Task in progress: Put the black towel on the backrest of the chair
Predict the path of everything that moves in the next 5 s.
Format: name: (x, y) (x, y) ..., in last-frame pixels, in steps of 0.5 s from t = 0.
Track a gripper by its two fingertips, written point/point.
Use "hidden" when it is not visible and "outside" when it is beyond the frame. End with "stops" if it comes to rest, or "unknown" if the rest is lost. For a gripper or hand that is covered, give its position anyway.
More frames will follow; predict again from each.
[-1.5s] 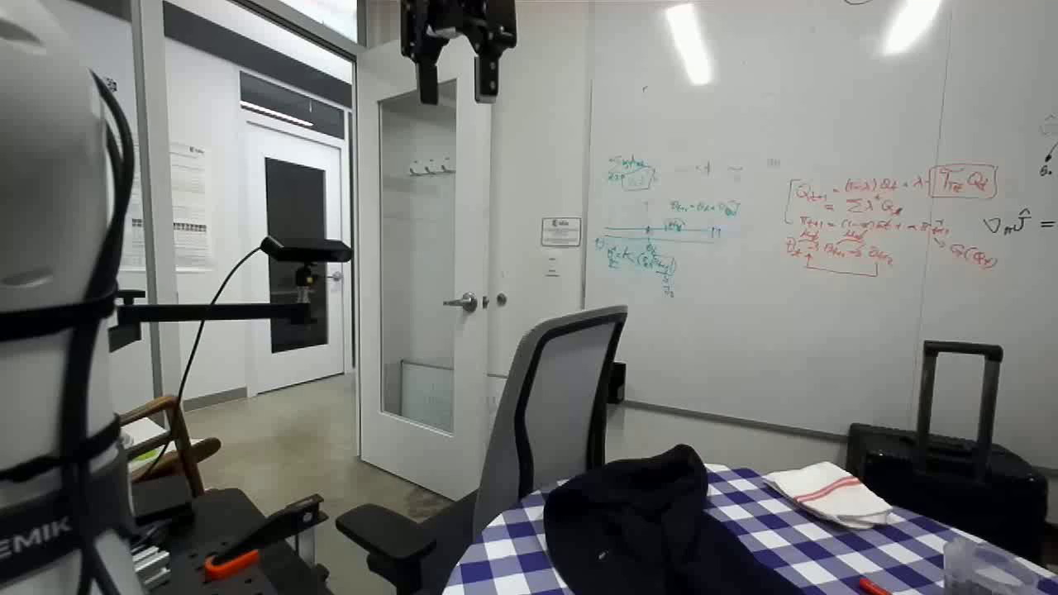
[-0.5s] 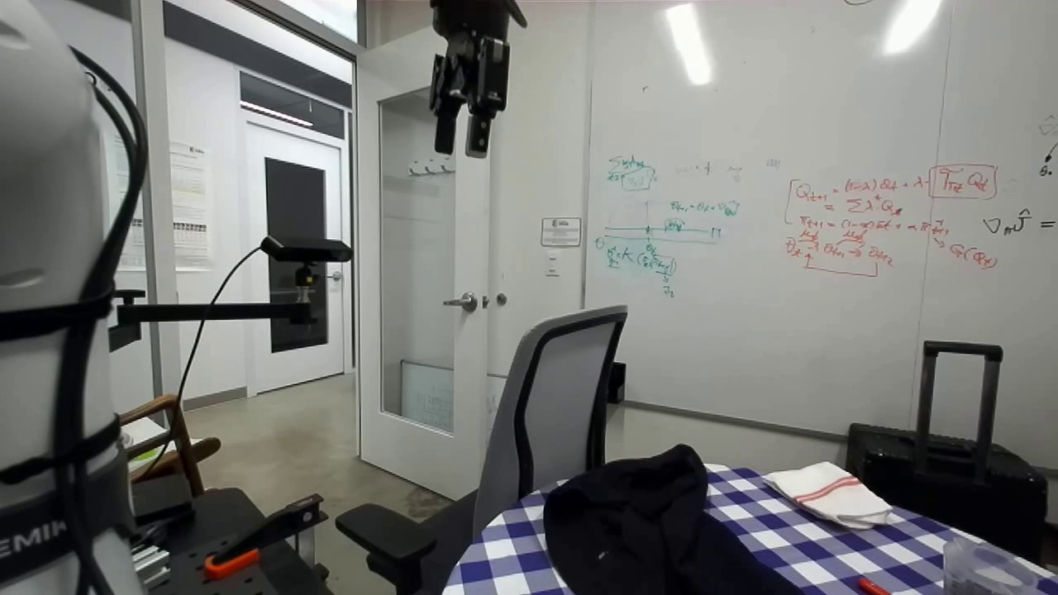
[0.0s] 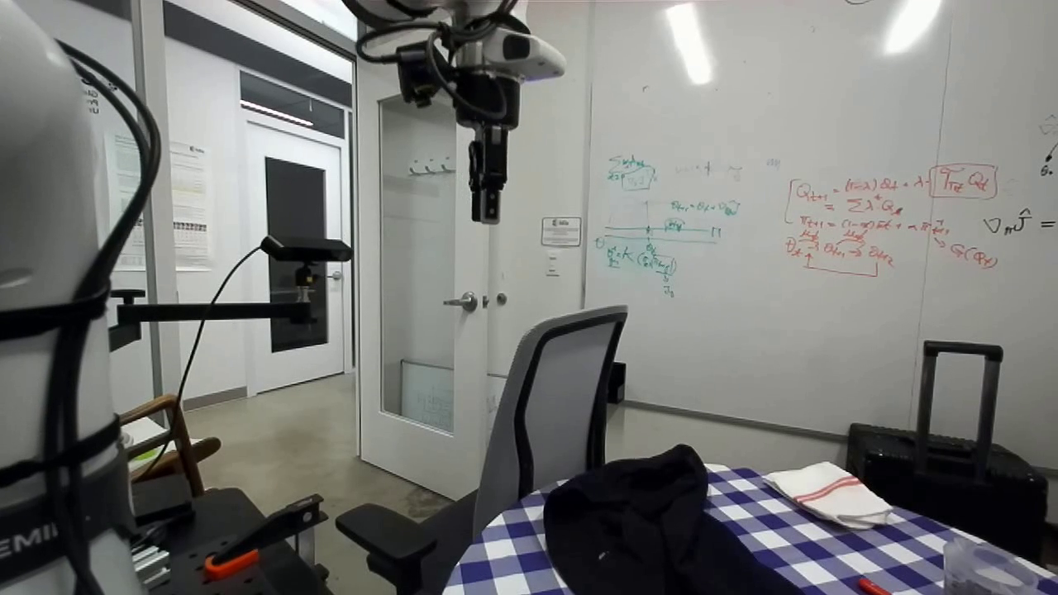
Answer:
gripper: (494, 226)/(484, 224) (514, 266)/(525, 259) (511, 297)/(530, 290) (505, 322)/(520, 315) (490, 330)/(484, 321) (492, 331)/(465, 322) (549, 370)/(501, 373) (587, 393)/(535, 402) (567, 437)/(522, 432) (568, 474)/(525, 465) (592, 474)/(550, 465)

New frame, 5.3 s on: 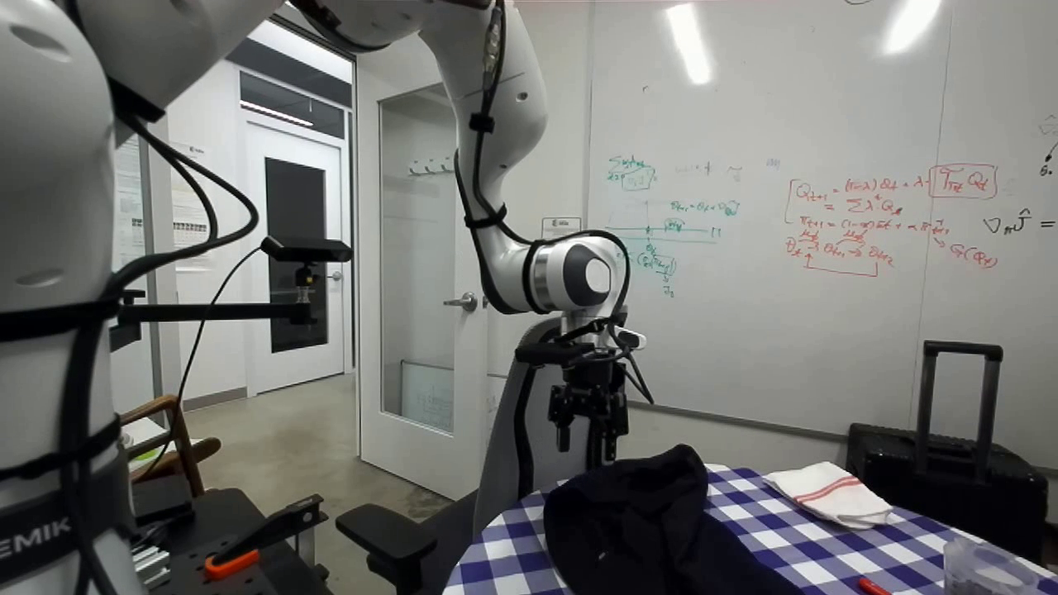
black towel: (651, 531) (651, 531) (651, 531) (651, 531) (651, 531) (651, 531) (651, 531) (653, 532) (661, 535) (674, 531) (688, 510)
gripper: (606, 463)/(565, 453) (618, 468)/(577, 454) (618, 479)/(576, 465) (616, 483)/(575, 468) (604, 510)/(565, 490) (590, 513)/(555, 487) (591, 525)/(557, 499) (584, 524)/(568, 511) (594, 511)/(592, 510) (642, 466)/(640, 465) (669, 407)/(668, 406)

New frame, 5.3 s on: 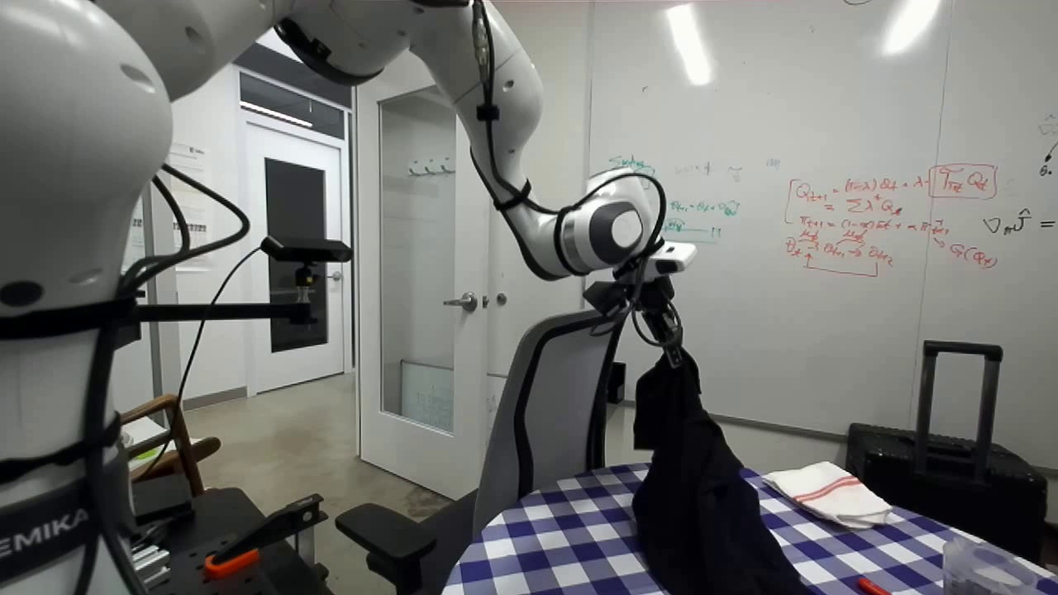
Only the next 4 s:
black towel: (699, 493) (684, 382) (681, 319) (622, 319) (601, 328) (592, 338) (612, 350) stops
gripper: (676, 364)/(674, 363) (682, 255)/(681, 254) (678, 180)/(677, 179) (600, 198)/(598, 198) (549, 232)/(548, 231) (500, 294)/(496, 294) (505, 298)/(484, 300) (569, 274)/(537, 280) (612, 273)/(578, 280)

